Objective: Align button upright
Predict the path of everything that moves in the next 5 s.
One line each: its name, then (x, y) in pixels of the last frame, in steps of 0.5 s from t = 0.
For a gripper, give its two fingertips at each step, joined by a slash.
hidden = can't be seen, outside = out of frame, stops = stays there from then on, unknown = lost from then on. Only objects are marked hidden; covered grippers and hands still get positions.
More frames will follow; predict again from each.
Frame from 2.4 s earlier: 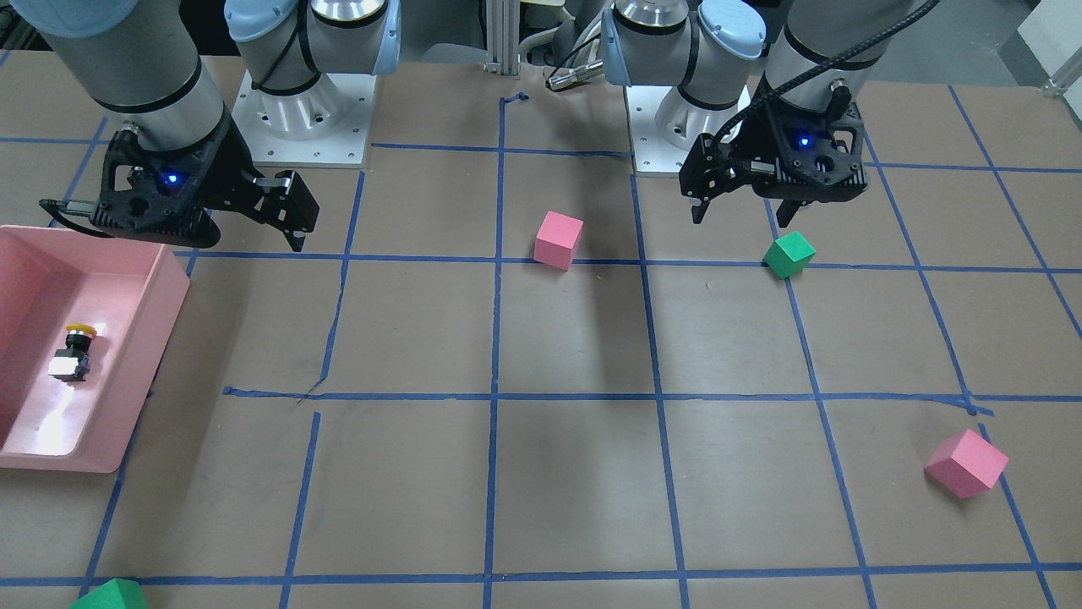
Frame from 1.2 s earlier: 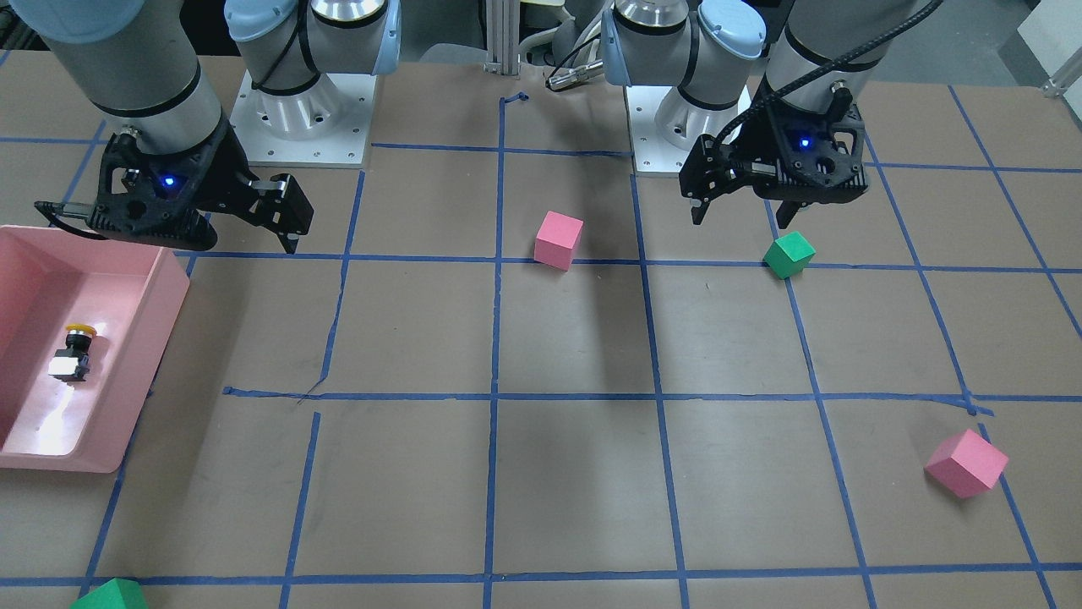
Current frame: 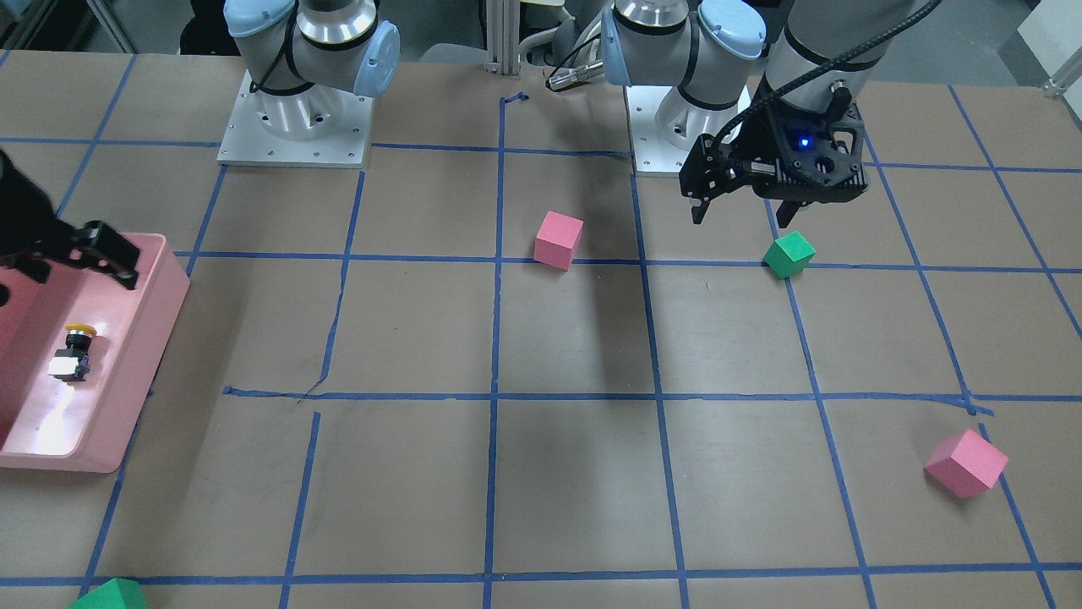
yellow-capped black push button: (73, 352) (73, 352) (73, 352) (73, 352) (73, 352) (73, 352) (67, 352) (56, 351) (10, 332) hidden hidden
robot's right gripper: (137, 282)/(55, 275) (60, 326)/outside (64, 351)/outside (76, 358)/(12, 346) (88, 362)/(26, 352) (101, 365)/(40, 356) (101, 365)/(57, 358) (66, 362)/(38, 357) (16, 347)/outside (114, 370)/(78, 369) (313, 408)/(279, 408)

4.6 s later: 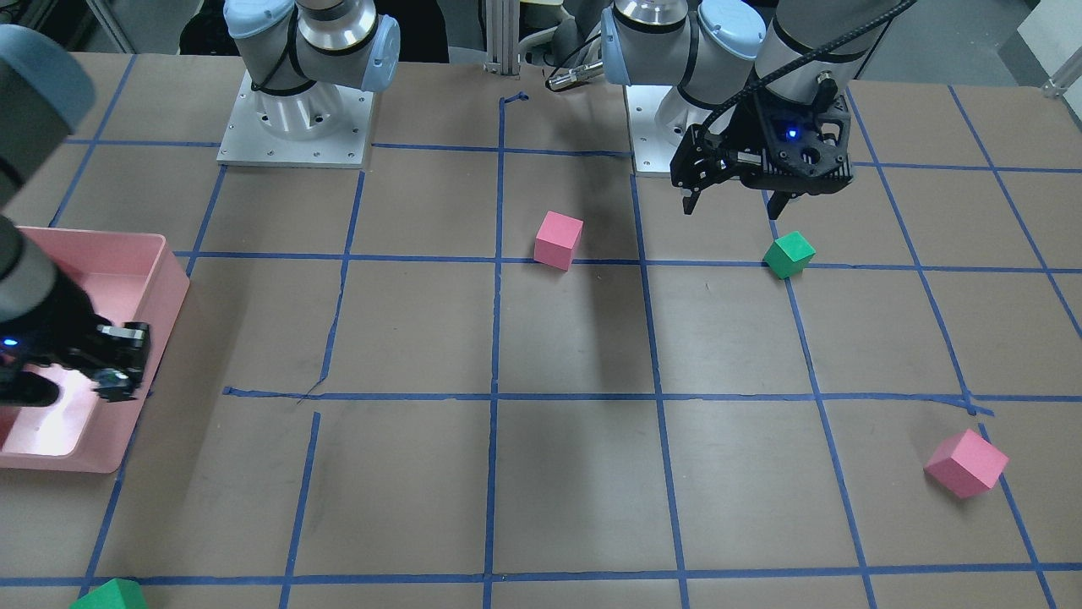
robot's right gripper: (140, 375)/(103, 374) (341, 414)/(308, 414) (459, 437)/(428, 437) (503, 452)/(474, 452) (521, 453)/(494, 453) (536, 447)/(482, 448) (491, 421)/(421, 422) (343, 360)/(267, 352) (309, 295)/(231, 284) (313, 286)/(235, 275) (311, 286)/(233, 276)

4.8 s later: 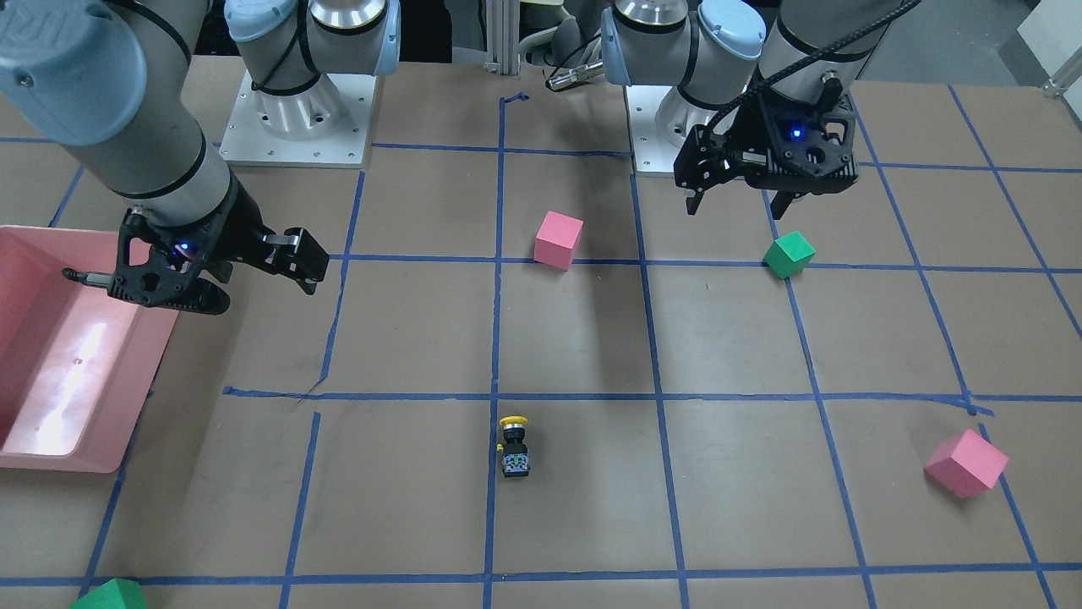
robot's left gripper: (771, 213)/(693, 210) (771, 213)/(693, 210) (770, 213)/(692, 209) (770, 213)/(692, 209) (773, 209)/(695, 206) (782, 226)/(701, 224) (745, 292)/(667, 292) (637, 329)/(567, 329) (581, 375)/(518, 377) (558, 411)/(497, 413) (545, 425)/(485, 423)
robot's right gripper: (311, 286)/(233, 275) (309, 288)/(231, 278) (309, 289)/(231, 278) (308, 289)/(229, 278) (307, 289)/(229, 278) (295, 283)/(214, 272) (289, 270)/(205, 259) stops

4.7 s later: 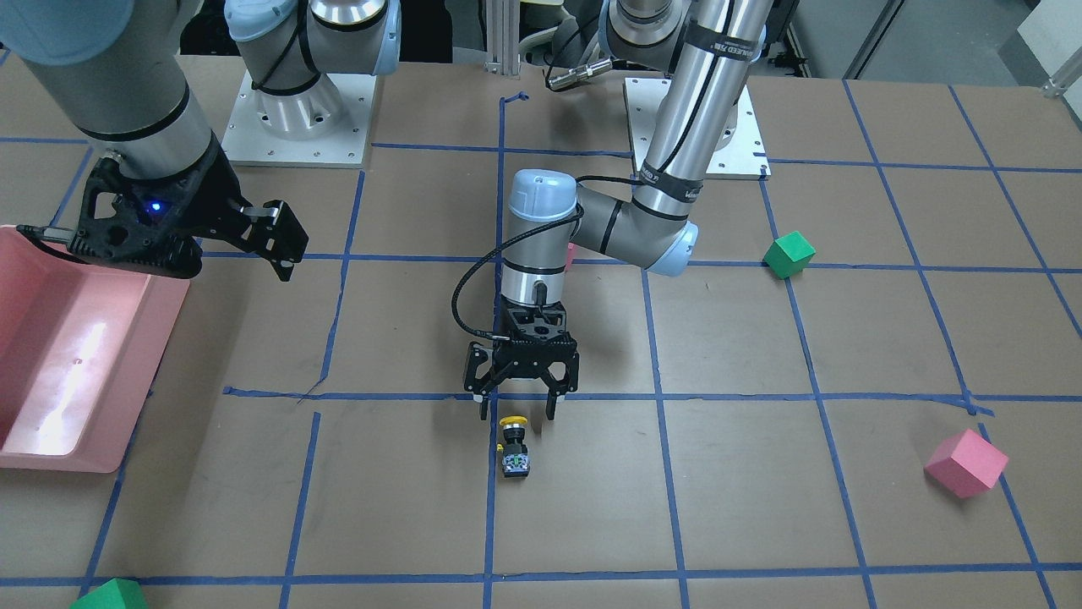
yellow-capped black push button: (514, 445) (514, 445) (514, 445) (511, 440) (505, 430) (497, 406) (489, 380) stops
robot's left gripper: (549, 416)/(487, 418) (542, 431)/(485, 429) (537, 435)/(491, 433) (531, 438)/(503, 438) (519, 413)/(490, 413) (490, 366)/(465, 377) (488, 361)/(470, 378) (487, 366)/(469, 383) (491, 364)/(473, 381) (498, 364)/(477, 384) (540, 354)/(493, 389)

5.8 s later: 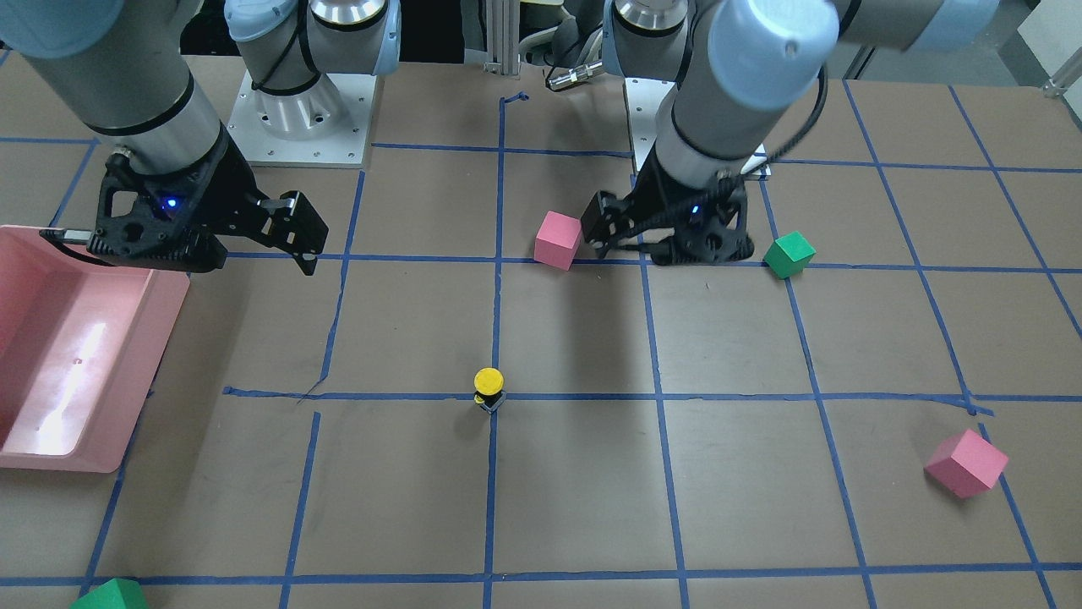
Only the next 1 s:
robot's left gripper: (681, 242)/(608, 247) (730, 223)/(645, 214) (737, 214)/(649, 209)
robot's right gripper: (312, 267)/(229, 262) (302, 258)/(216, 257) (285, 253)/(199, 249)

